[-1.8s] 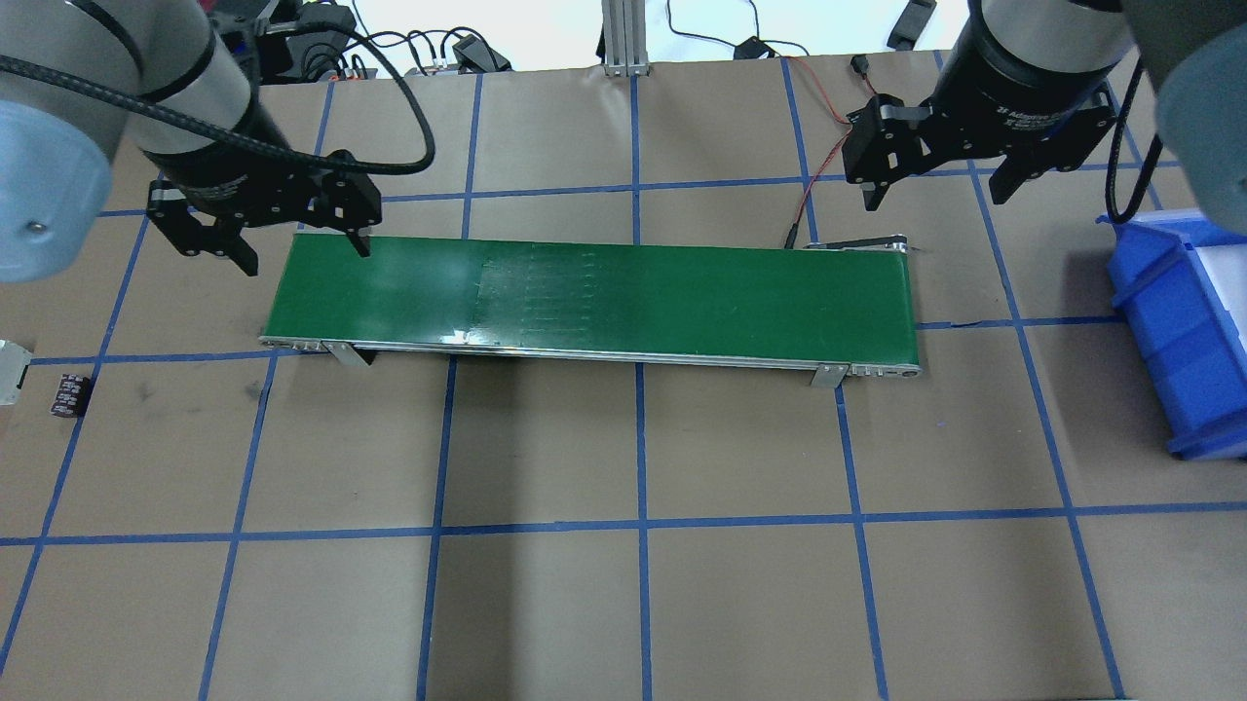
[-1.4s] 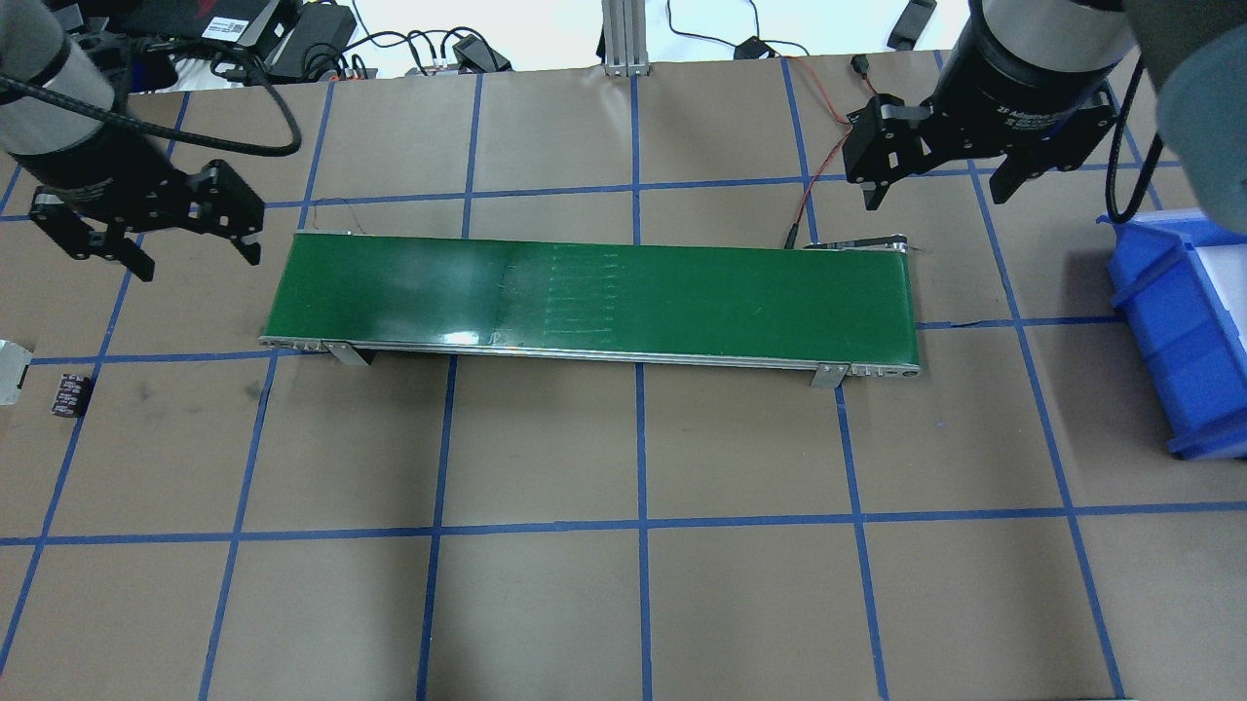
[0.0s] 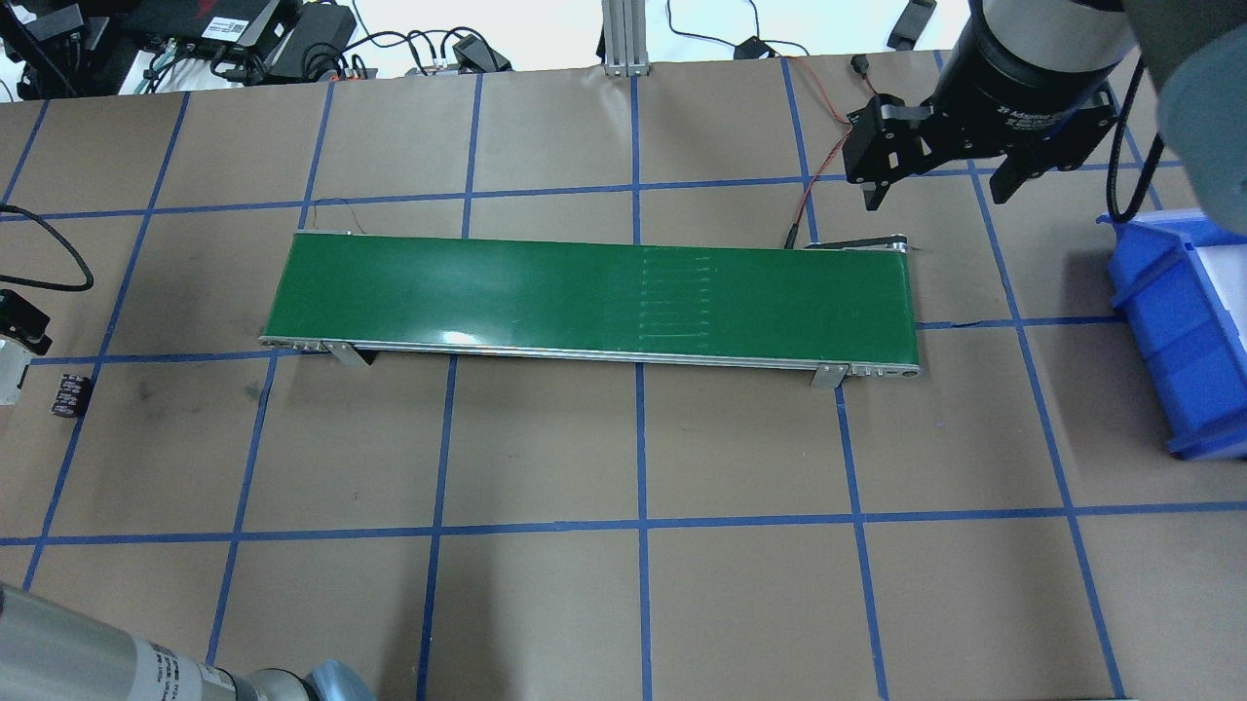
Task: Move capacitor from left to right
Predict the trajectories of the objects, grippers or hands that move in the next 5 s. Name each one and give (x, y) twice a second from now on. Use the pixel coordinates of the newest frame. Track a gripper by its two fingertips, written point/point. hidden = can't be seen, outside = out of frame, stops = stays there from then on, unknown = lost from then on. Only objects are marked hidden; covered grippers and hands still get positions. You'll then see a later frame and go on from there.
black cylindrical capacitor: (72, 395) (72, 395) (72, 395) (72, 395) (72, 395) (69, 395) (78, 366) (104, 330) (228, 290) (305, 263) (333, 254)
robot's left gripper: outside/(46, 353) (4, 361)/(69, 367) (25, 375)/(87, 380) (32, 387)/(91, 391) (51, 396)/(90, 398) (57, 397)/(79, 398) (40, 390)/(62, 392) (86, 330)/(113, 330) (237, 288)/(265, 287) (302, 257)/(328, 257) (322, 252)/(346, 253)

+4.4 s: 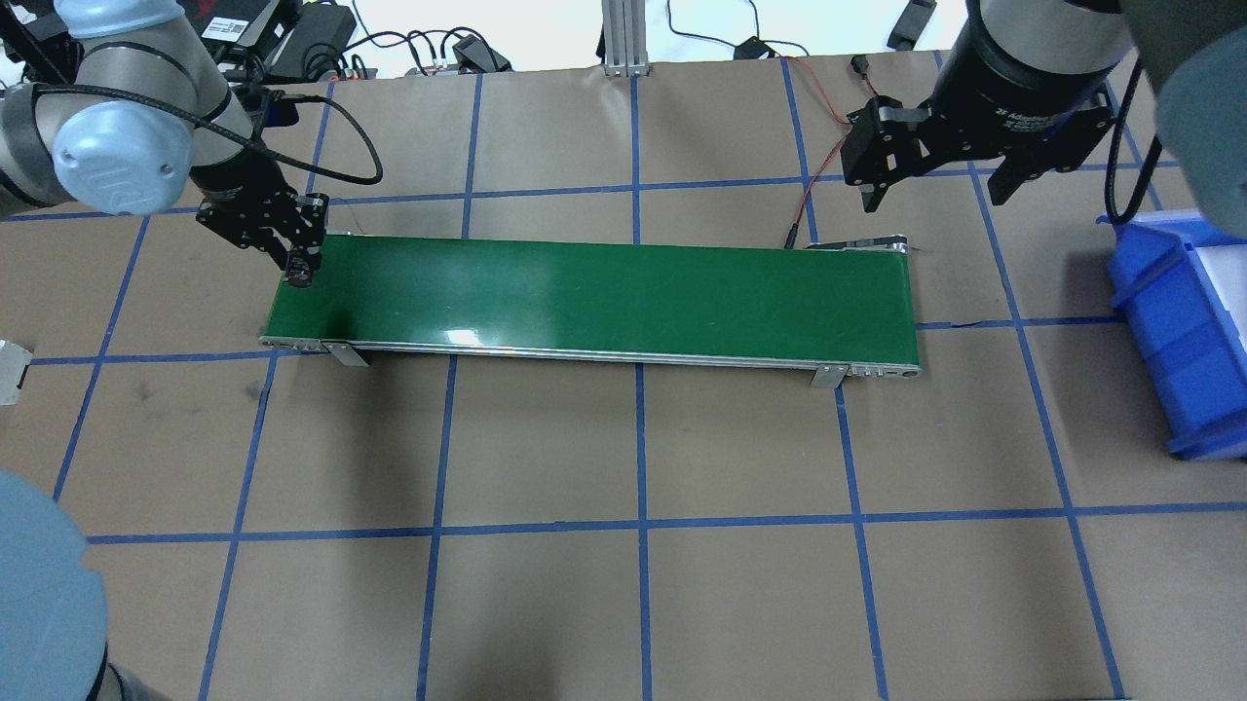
black cylindrical capacitor: (300, 265) (333, 255) (334, 251) (345, 259) (373, 267) (401, 275) (430, 281) (462, 282) (504, 282) (533, 284) (574, 284)
robot's left gripper: (295, 260)/(321, 259) (321, 254)/(345, 255) (323, 247)/(347, 248) (328, 261)/(352, 262) (323, 269)/(364, 270) (298, 249)/(371, 248) (264, 246)/(358, 240) (235, 227)/(339, 219) (233, 181)/(337, 173) (237, 209)/(341, 201) (237, 211)/(341, 203)
robot's right gripper: (872, 199)/(988, 194) (872, 199)/(988, 194) (872, 199)/(988, 194) (873, 199)/(989, 195) (873, 200)/(988, 196) (873, 200)/(989, 196) (873, 200)/(989, 196) (872, 202)/(988, 197) (871, 206)/(986, 202) (848, 224)/(950, 221) (814, 227)/(900, 224)

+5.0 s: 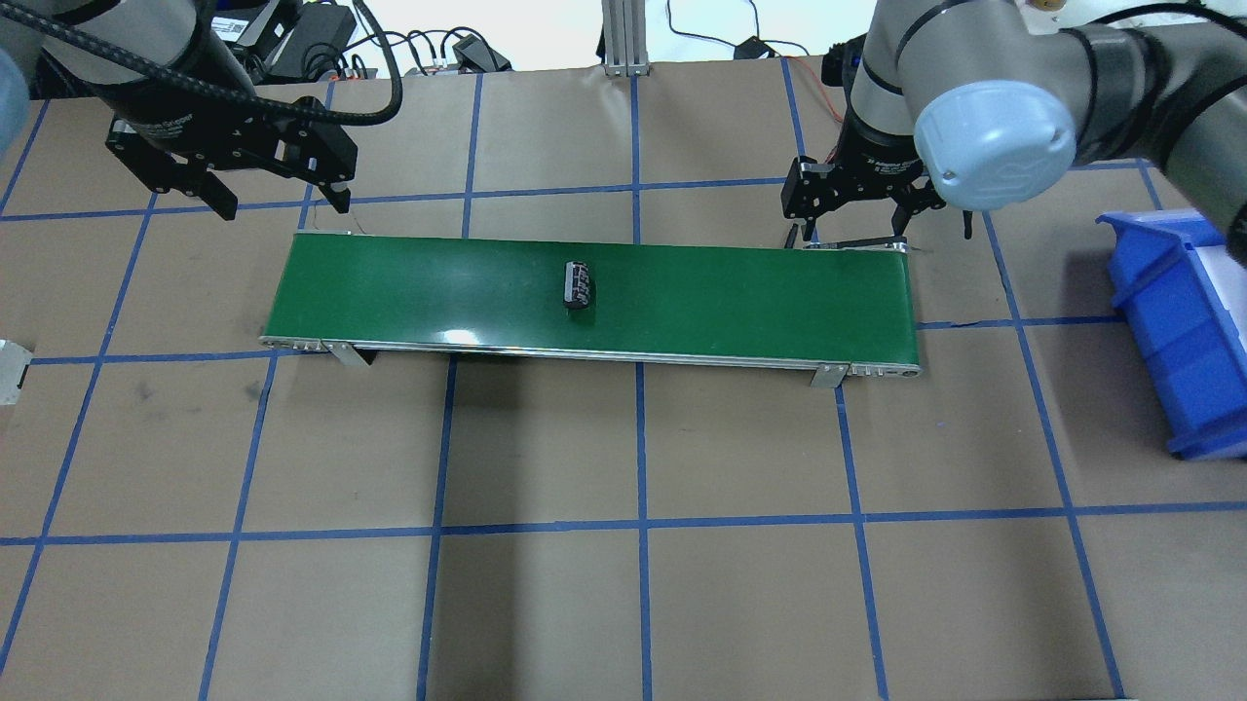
black cylindrical capacitor: (577, 284) (610, 286) (645, 287) (685, 289) (723, 290) (763, 292) (797, 293) (830, 296) (853, 292) (923, 249) (1101, 224)
robot's right gripper: (812, 230)/(896, 227) (800, 252)/(878, 249) (788, 284)/(862, 284) (778, 288)/(847, 291) (796, 283)/(859, 291) (797, 284)/(860, 292) (795, 284)/(857, 292) (799, 288)/(854, 295) (831, 290)/(855, 292) (895, 247)/(921, 246) (1066, 213)/(1095, 205)

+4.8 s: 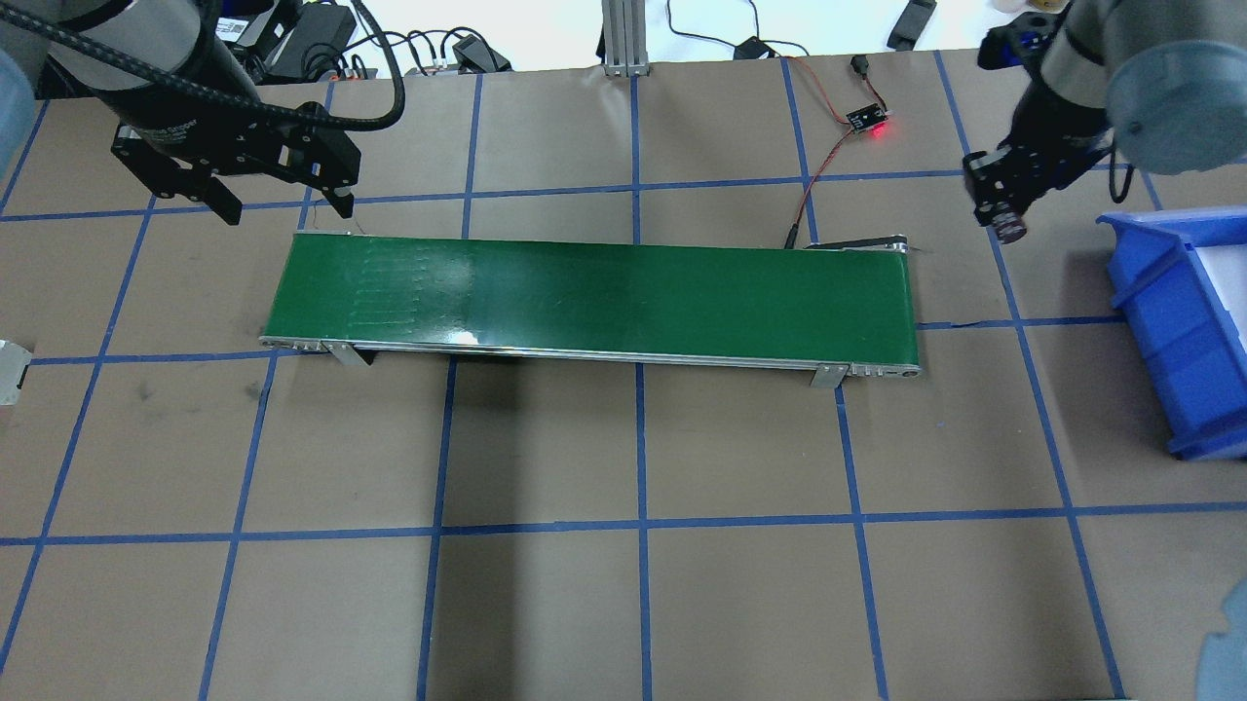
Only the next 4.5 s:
black cylindrical capacitor: (1007, 222) (1226, 226) hidden hidden (1228, 296) stops
robot's right gripper: (979, 219)/(1008, 213) (1188, 227)/(1215, 214) outside (1239, 311)/outside outside (1177, 235)/outside (974, 235)/(1071, 210) (881, 220)/(989, 207) (881, 230)/(991, 218) (900, 181)/(1017, 166)

